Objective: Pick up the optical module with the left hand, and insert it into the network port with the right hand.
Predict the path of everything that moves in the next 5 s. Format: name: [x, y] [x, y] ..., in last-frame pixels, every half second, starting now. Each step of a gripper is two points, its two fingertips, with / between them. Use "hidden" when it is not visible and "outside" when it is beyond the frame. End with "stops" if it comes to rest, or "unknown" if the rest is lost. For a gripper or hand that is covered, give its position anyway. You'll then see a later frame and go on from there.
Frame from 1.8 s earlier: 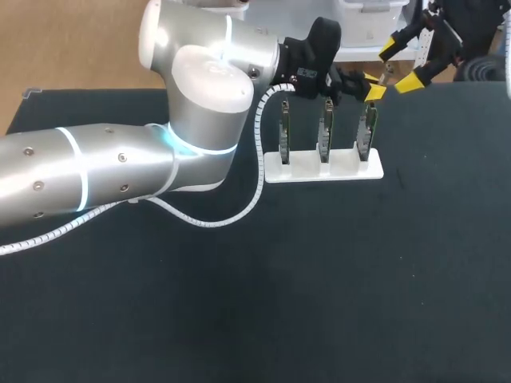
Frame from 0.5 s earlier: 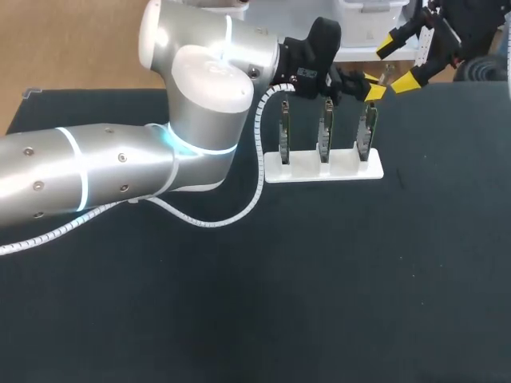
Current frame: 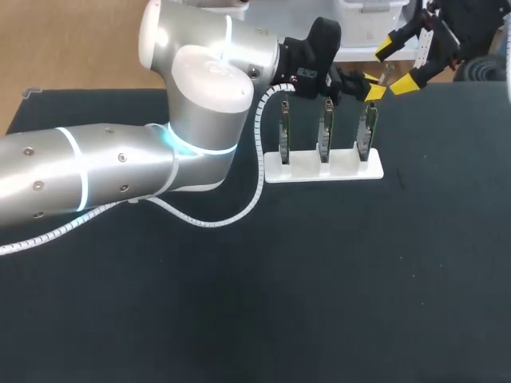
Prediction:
robot's left gripper: [379, 88]/[381, 91] [379, 88]/[381, 91] [379, 88]/[381, 91] [379, 88]/[381, 91] [375, 80]/[385, 99] [372, 71]/[384, 100] [368, 70]/[376, 103] [358, 73]/[369, 104] stops
robot's right gripper: [392, 89]/[377, 59] [393, 89]/[378, 58] [389, 81]/[381, 65] [387, 74]/[385, 69] stops

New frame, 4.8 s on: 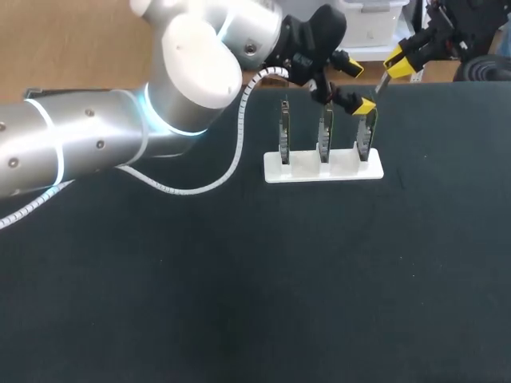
small silver optical module: [384, 80] [384, 81] [385, 82] [386, 80] [390, 81] [387, 84] [381, 86] [379, 86] stops
robot's right gripper: [389, 72]/[387, 67] [389, 75]/[386, 70] [390, 73]/[388, 69] [390, 74]/[388, 69] [395, 73]/[393, 68] [391, 76]/[388, 72] [385, 78]/[383, 74] [380, 80]/[377, 75] stops

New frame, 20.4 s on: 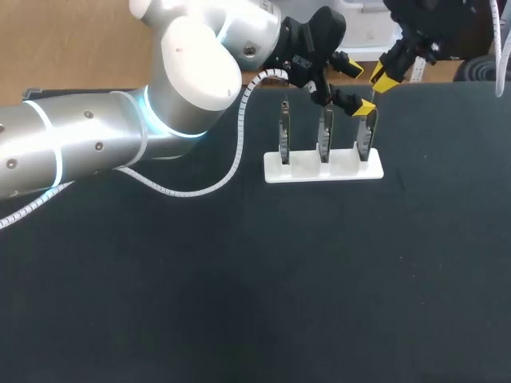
small silver optical module: [374, 94] [373, 97] [372, 102] [370, 107] stops
robot's right gripper: [377, 88]/[375, 84] [376, 91]/[374, 87] [375, 93]/[373, 86] [385, 95]/[375, 68] [398, 101]/[388, 71] [403, 94]/[400, 83] [400, 89]/[400, 89] [386, 87]/[385, 87] [375, 90]/[375, 89] stops

